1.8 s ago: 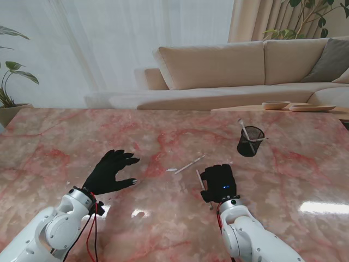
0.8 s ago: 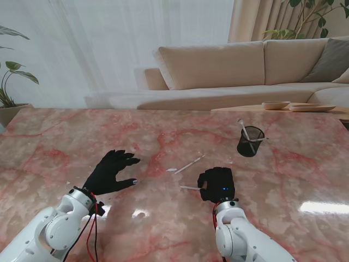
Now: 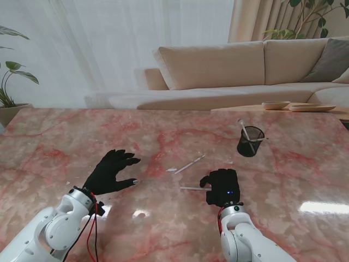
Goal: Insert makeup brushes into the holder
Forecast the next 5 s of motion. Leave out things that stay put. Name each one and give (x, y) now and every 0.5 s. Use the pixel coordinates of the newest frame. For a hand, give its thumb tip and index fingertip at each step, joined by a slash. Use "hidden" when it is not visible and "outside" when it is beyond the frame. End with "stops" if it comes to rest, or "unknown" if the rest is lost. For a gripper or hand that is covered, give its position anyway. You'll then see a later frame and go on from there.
right hand: (208, 193)/(201, 186) (205, 190)/(204, 185) (204, 189)/(203, 185) (204, 189)/(202, 185) (207, 191)/(205, 187) (210, 193)/(208, 190) stops

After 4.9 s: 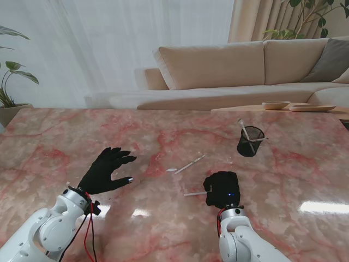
white makeup brush: (203, 193) (205, 190) (212, 179) (228, 159) (244, 139) (255, 129) (260, 128) (260, 130) (257, 136) (256, 139) (255, 140)
right hand: (208, 193)/(207, 191) (211, 190)/(209, 187) (217, 179)/(215, 176) (235, 159)/(232, 155) (249, 140)/(248, 136) (260, 131)/(259, 124) (262, 129)/(260, 120) (261, 131)/(256, 120) (254, 139)/(248, 129) (250, 143)/(244, 133) (248, 144)/(242, 134)

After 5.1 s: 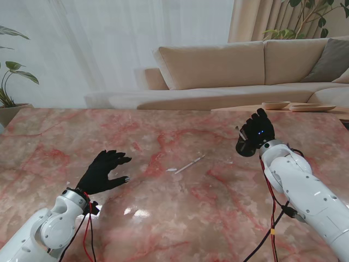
right hand: (248, 144)/(242, 134) (248, 140)/(245, 126) (234, 132)/(234, 114) (201, 147)/(195, 130) (197, 162)/(188, 150) (196, 168)/(190, 158) (195, 166)/(192, 160) stops

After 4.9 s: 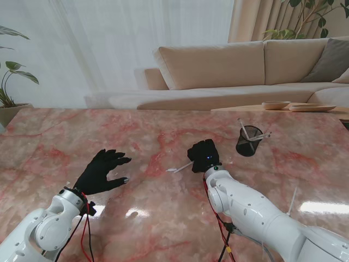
white makeup brush: (189, 164) (192, 165) (198, 158) (220, 141) (247, 131) (255, 128) (256, 129) (254, 131) (252, 130) stops
right hand: (194, 164)/(191, 160) (197, 164)/(195, 160) (205, 157)/(203, 152) (229, 140)/(226, 135) (255, 130)/(253, 121) (261, 128)/(259, 116) (259, 129)/(255, 118) (255, 130)/(250, 120) (251, 131)/(247, 120) (246, 133)/(246, 121) (243, 135)/(246, 123)

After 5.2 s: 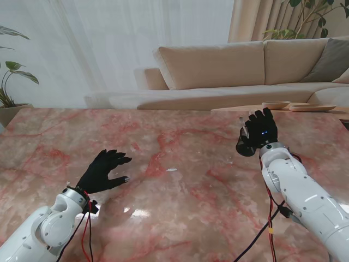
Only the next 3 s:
left hand: (129, 179)/(131, 159) (130, 179)/(134, 158) (134, 178)/(137, 157) (141, 175)/(144, 153) (148, 174)/(151, 150) (151, 173)/(154, 149) (152, 173)/(155, 149)
right hand: (242, 136)/(246, 123) (241, 137)/(244, 124) (233, 142)/(237, 124) (216, 154)/(218, 134) (203, 165)/(201, 145) (197, 172)/(194, 151) (198, 172)/(195, 151)

